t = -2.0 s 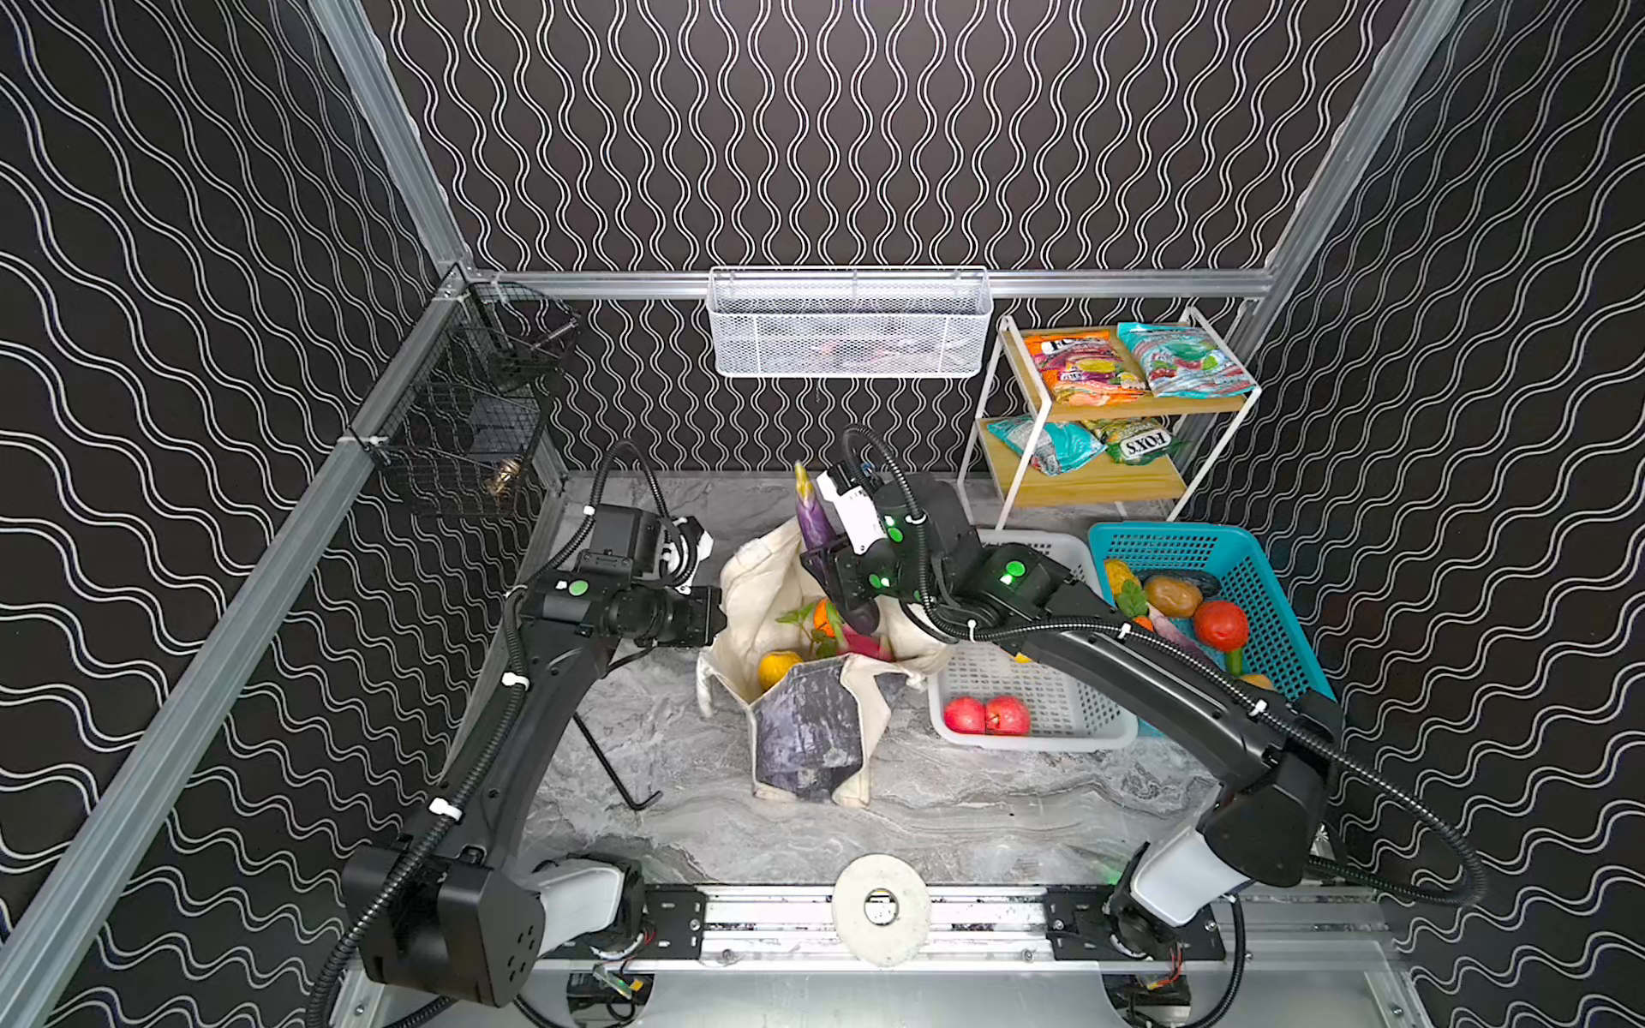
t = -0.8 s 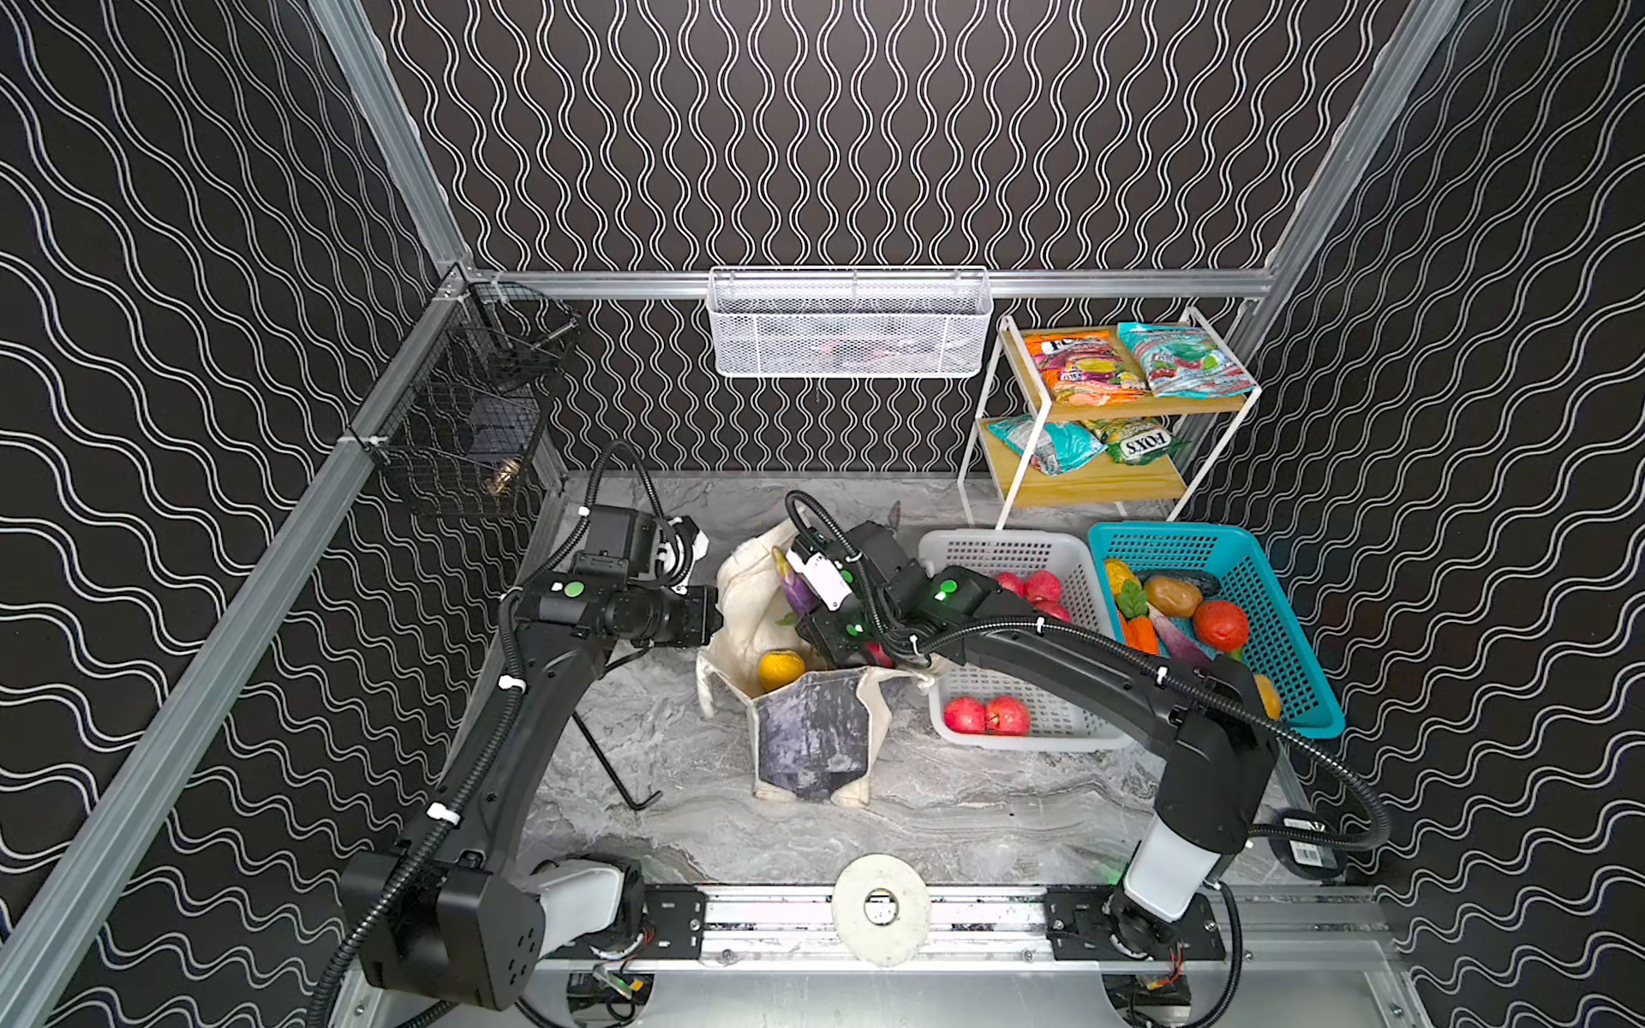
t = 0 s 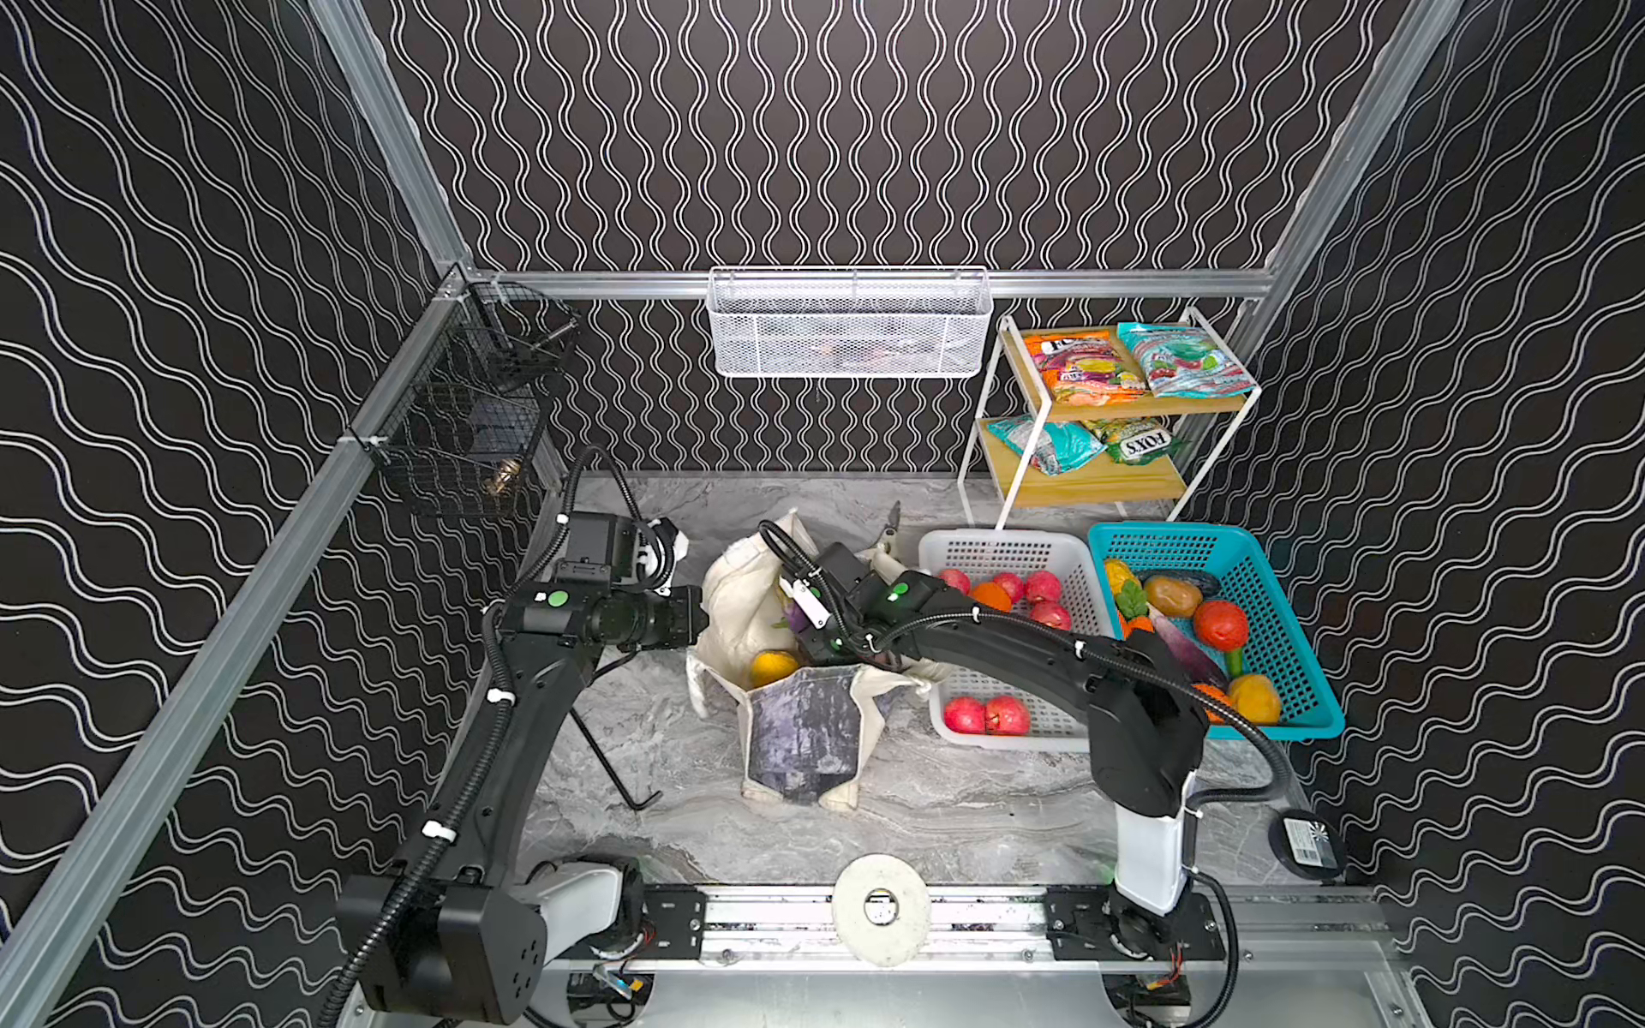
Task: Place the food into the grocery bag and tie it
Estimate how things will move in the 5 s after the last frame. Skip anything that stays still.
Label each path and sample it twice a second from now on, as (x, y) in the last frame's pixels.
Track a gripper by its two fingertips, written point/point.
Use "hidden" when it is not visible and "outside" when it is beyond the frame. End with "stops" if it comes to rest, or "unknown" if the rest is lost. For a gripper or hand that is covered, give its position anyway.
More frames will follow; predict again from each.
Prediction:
robot's right gripper: (803, 653)/(825, 634) (799, 655)/(828, 632) (784, 644)/(833, 607) (777, 570)/(834, 533) (860, 511)/(934, 487) (1095, 492)/(1161, 531) (1167, 539)/(1224, 587) (1219, 575)/(1264, 625) (1219, 593)/(1257, 639) (1209, 604)/(1244, 646) (1207, 607)/(1241, 643)

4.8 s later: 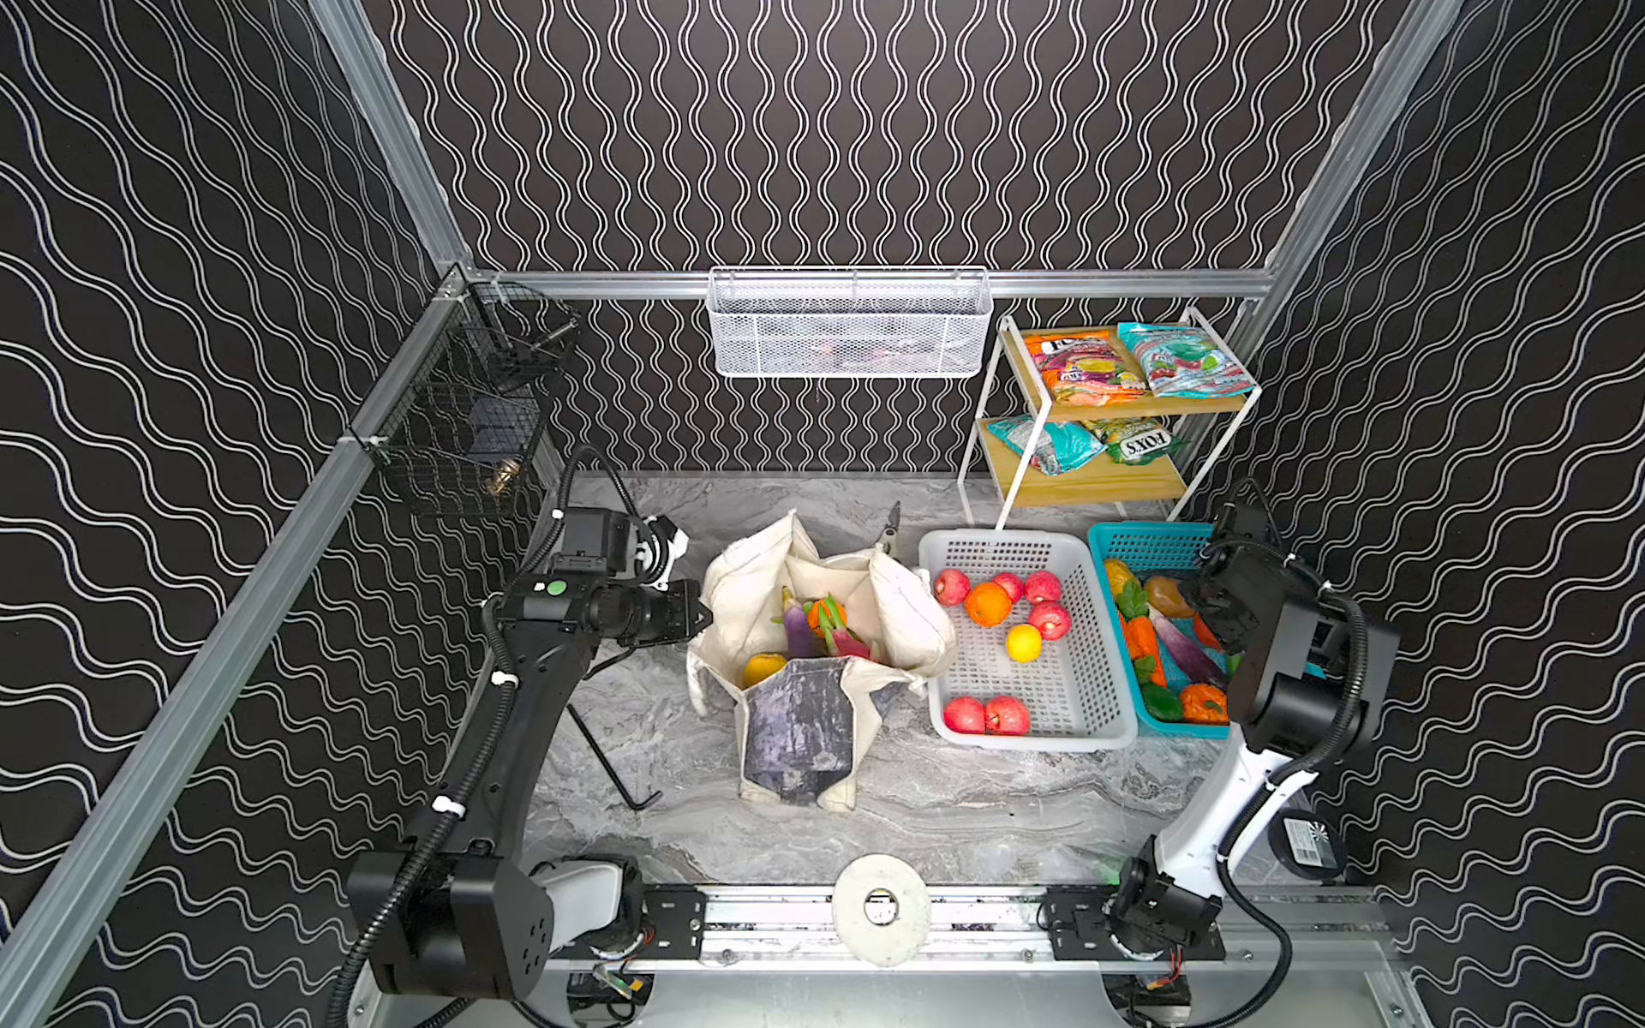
red tomato: (1221, 625) (1221, 625) (1222, 621) (1224, 587) (1140, 527) (979, 540) (859, 579) (828, 593) (797, 607) (786, 626) (777, 639)
robot's right gripper: (1207, 606)/(1242, 645) (1207, 607)/(1241, 644) (1211, 605)/(1238, 637) (1233, 570)/(1261, 606) (1128, 495)/(1161, 527) (972, 520)/(1012, 537) (802, 593)/(845, 591) (770, 620)/(813, 612) (778, 609)/(820, 603) (769, 646)/(811, 638) (757, 649)/(802, 639)

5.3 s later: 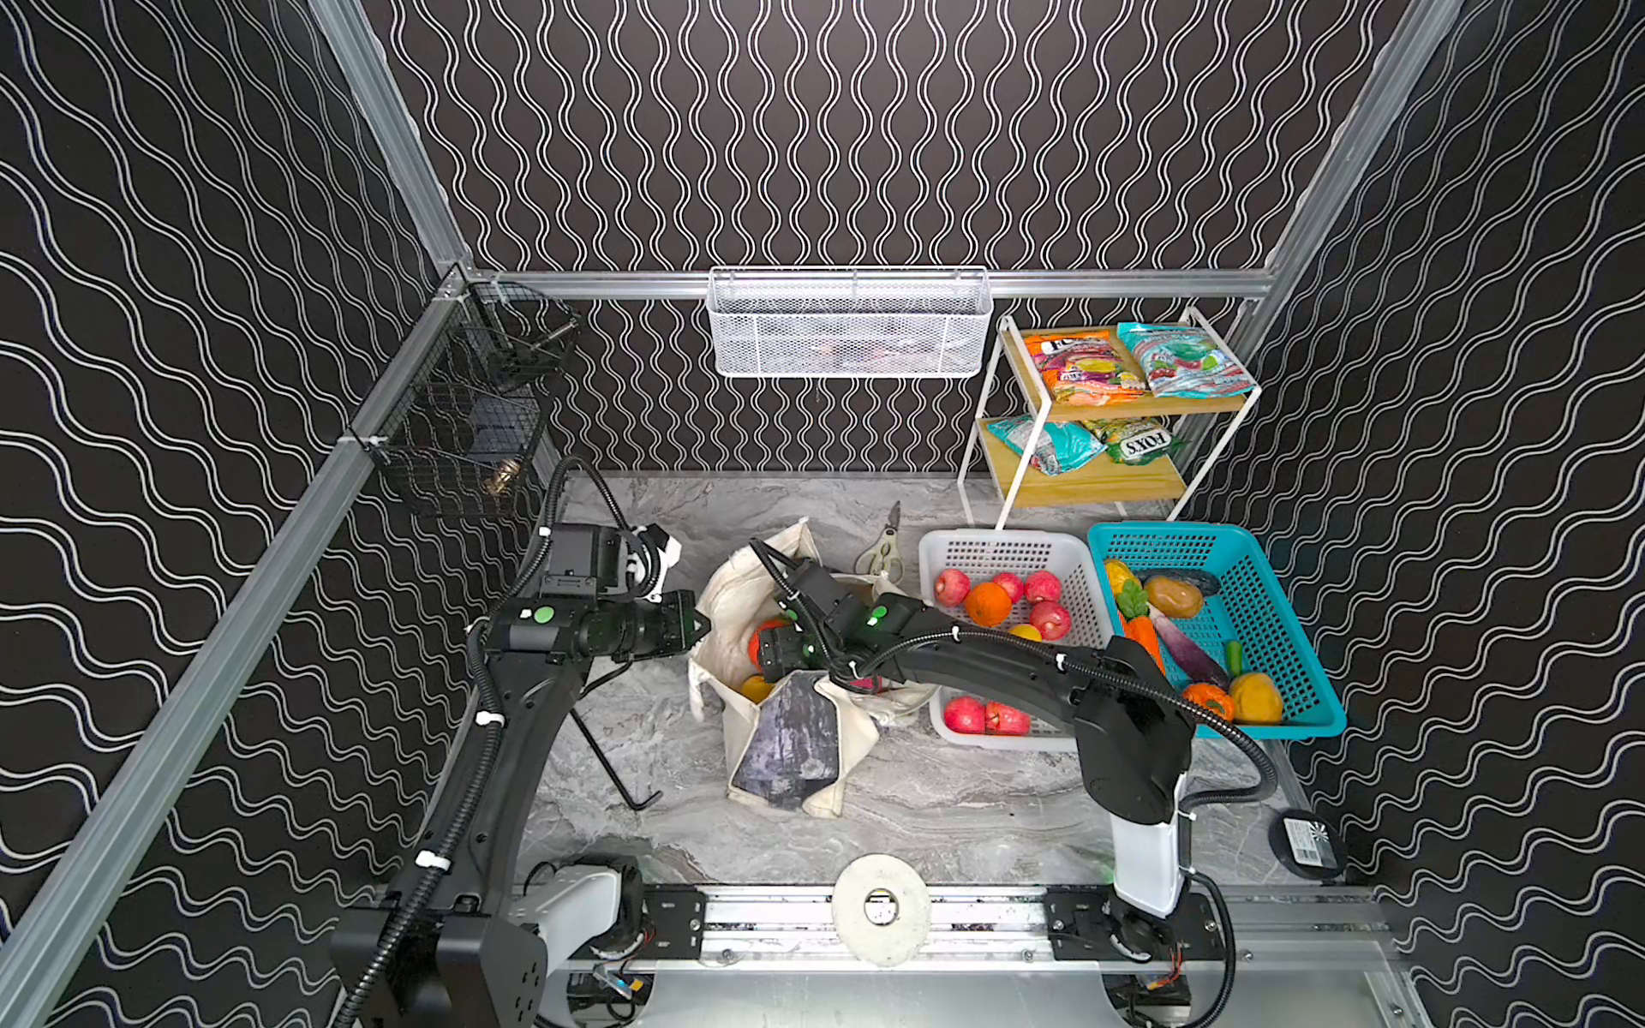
robot's right gripper: (761, 658)/(813, 645) (766, 657)/(825, 638) (755, 625)/(815, 604) (776, 557)/(843, 535) (913, 451)/(980, 452) (1103, 379)/(1155, 413) (1223, 382)/(1232, 431) (1243, 371)/(1240, 417) (1233, 371)/(1231, 411) (1228, 375)/(1227, 398) (1220, 382)/(1218, 401)

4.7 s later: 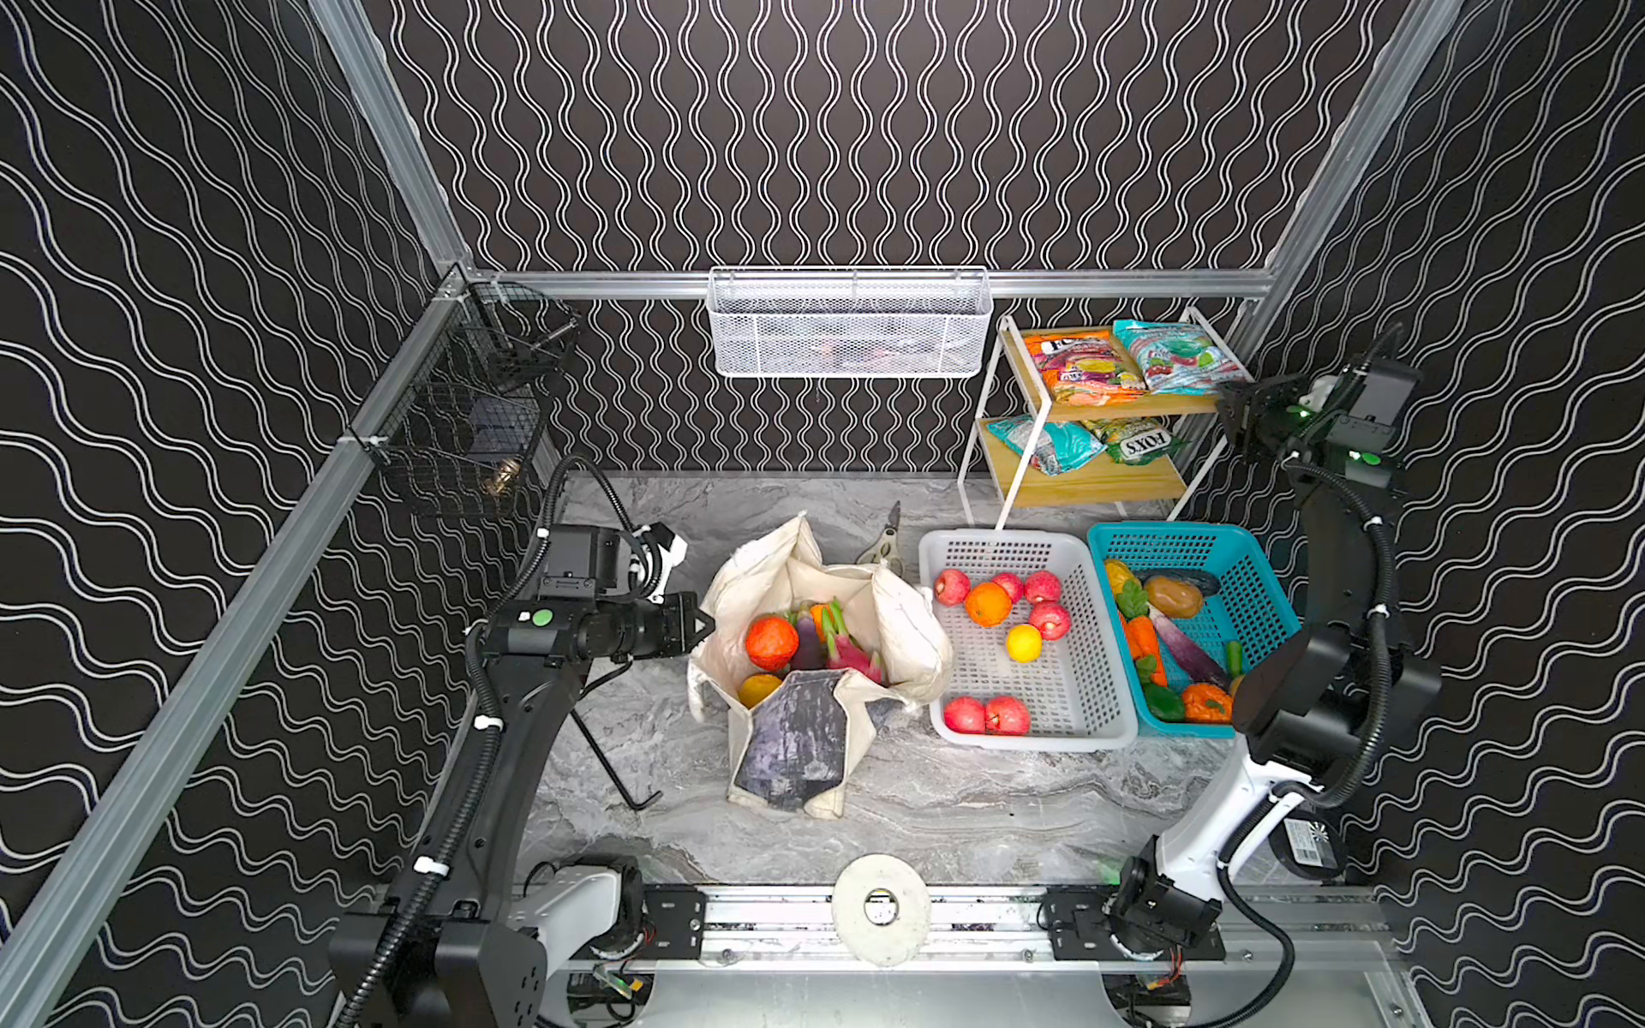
teal snack packet: (1180, 357) (1180, 357) (1180, 357) (1184, 355) (1199, 359) (1254, 355) (1247, 387) (1187, 434) (1034, 506) (921, 565) (820, 604)
robot's right gripper: (1221, 383)/(1220, 398) (1223, 381)/(1222, 395) (1223, 383)/(1222, 391) (1229, 381)/(1229, 381) (1265, 342)/(1265, 342) (1304, 293)/(1304, 293) (1349, 276)/(1349, 277) (1239, 380)/(1238, 380) (1072, 456)/(1072, 456) (920, 516)/(920, 517) (810, 560)/(810, 560)

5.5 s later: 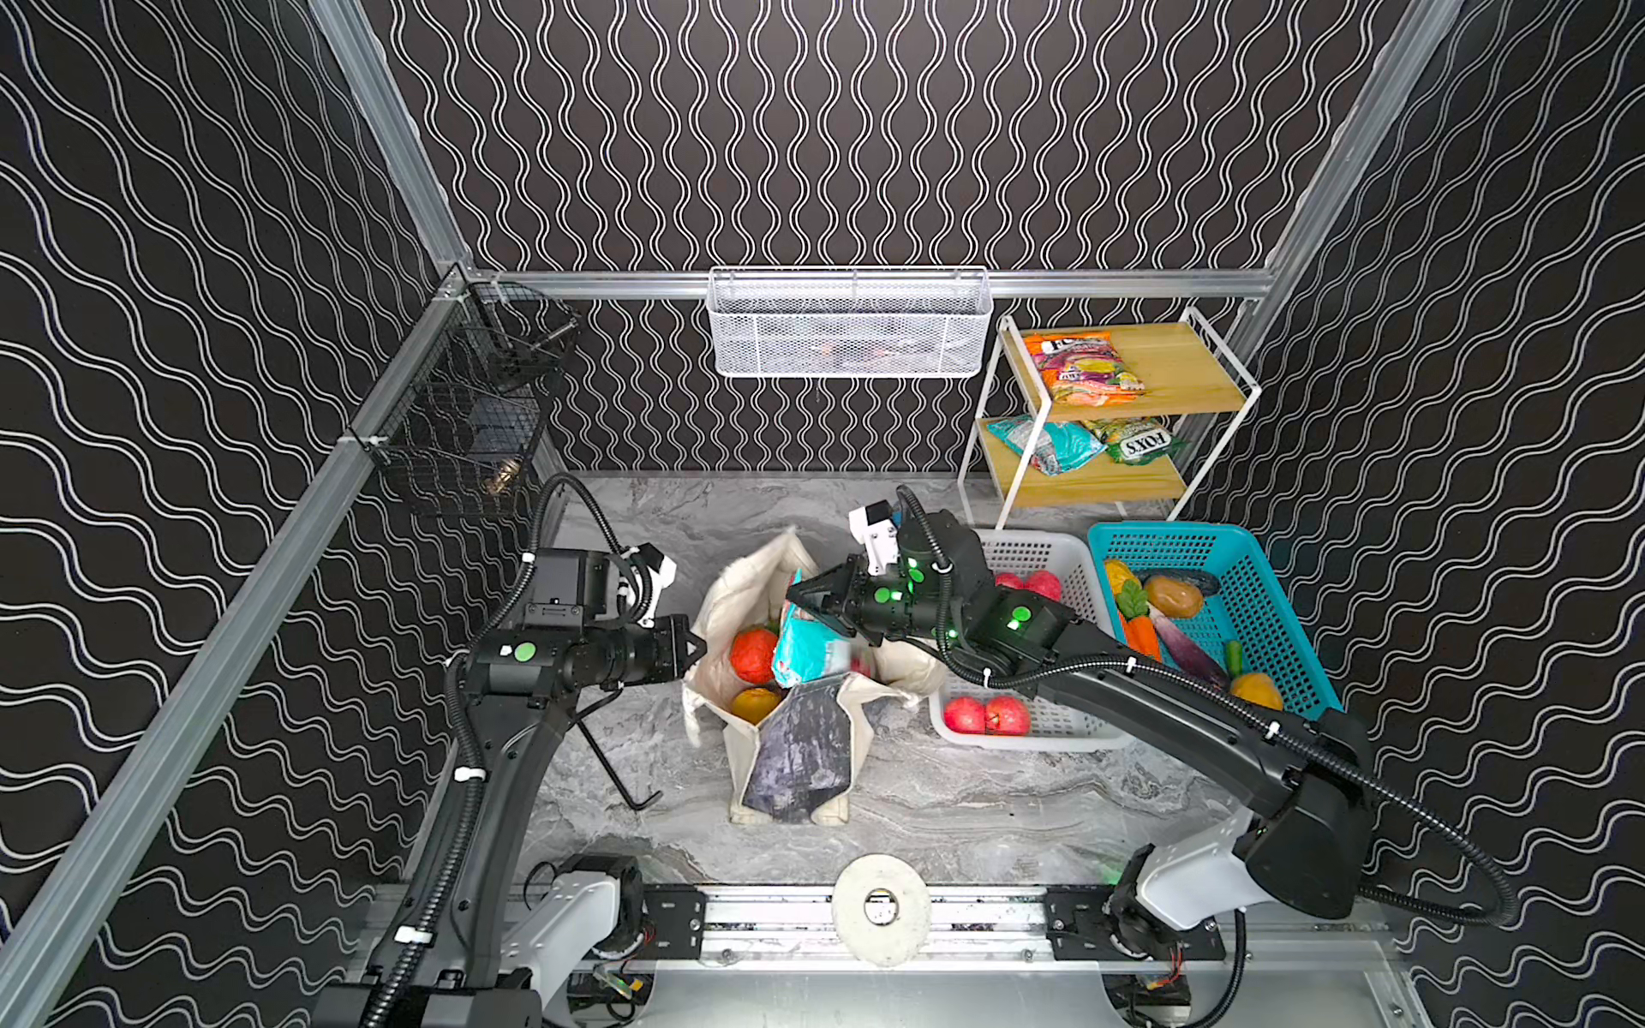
cream canvas grocery bag: (807, 671) (807, 671) (804, 674) (802, 675) (802, 673) (802, 671) (802, 671) (800, 647) stops
teal snack packet: (810, 640) (767, 632) (777, 656) (770, 666) (758, 667) (747, 668) (743, 668) (746, 680) (748, 687) (748, 684) hidden
robot's left gripper: (700, 644)/(700, 644) (700, 643)/(701, 643) (697, 642)/(697, 642) (694, 644)/(694, 644) (693, 644)/(694, 644) (693, 643)/(694, 643) (693, 642)/(693, 642) (684, 615)/(684, 615) (685, 601)/(685, 601) (680, 607)/(696, 605) (587, 593)/(647, 583)
robot's right gripper: (788, 592)/(788, 592) (776, 589)/(776, 589) (775, 629)/(775, 629) (778, 629)/(788, 633) (775, 600)/(808, 609) (892, 579)/(930, 591) (925, 666)/(945, 672) (919, 591)/(919, 591) (916, 582)/(917, 582) (918, 605)/(918, 605) (940, 608)/(941, 608)

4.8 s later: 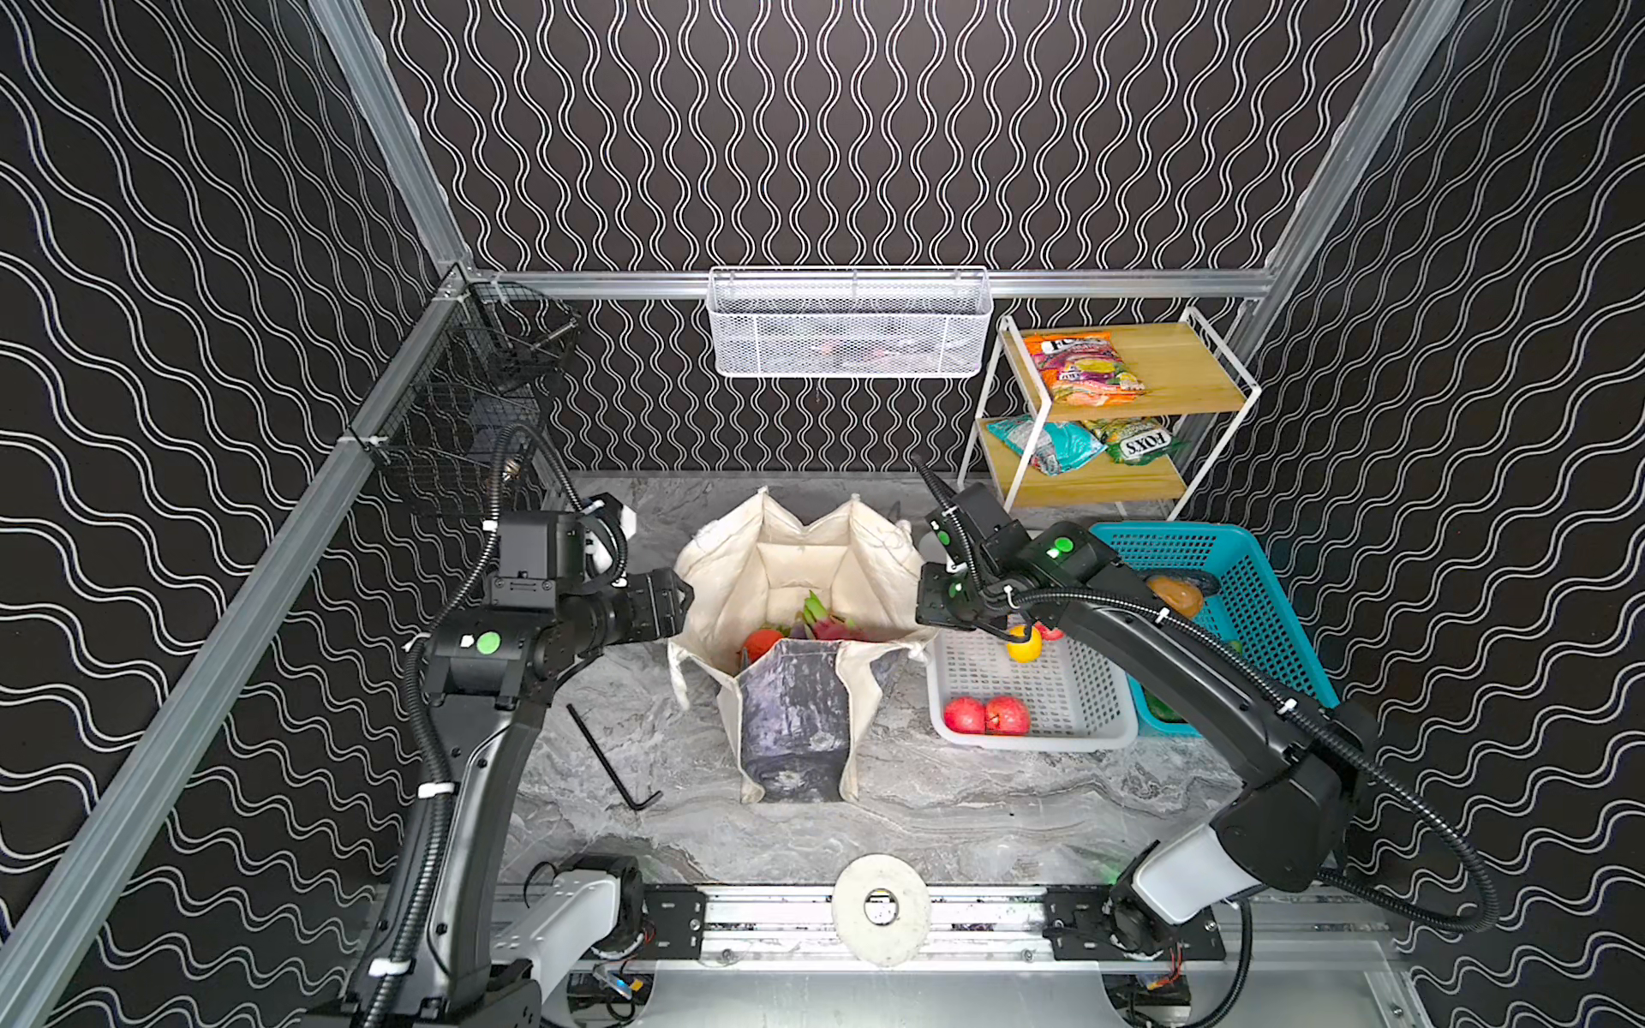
cream canvas grocery bag: (799, 637) (803, 635) (807, 632) (807, 632) (809, 632) (810, 631) (811, 630) (811, 629) (805, 628) (784, 628) (766, 632)
robot's left gripper: (638, 596)/(687, 590) (578, 647)/(623, 631) (654, 668)/(682, 653) (679, 653)/(700, 642) (696, 655)/(711, 647) (662, 625)/(666, 624) (593, 609)/(597, 607) (580, 591)/(584, 589) (549, 617)/(553, 615) (571, 619)/(575, 617) (583, 617)/(586, 615)
robot's right gripper: (930, 606)/(930, 606) (947, 607)/(948, 608) (948, 609)/(948, 609) (948, 609)/(949, 609) (948, 610)/(948, 610) (946, 607)/(947, 607) (930, 594)/(939, 595) (957, 564)/(992, 571) (950, 611)/(977, 622) (865, 614)/(885, 619) (836, 628)/(868, 632)

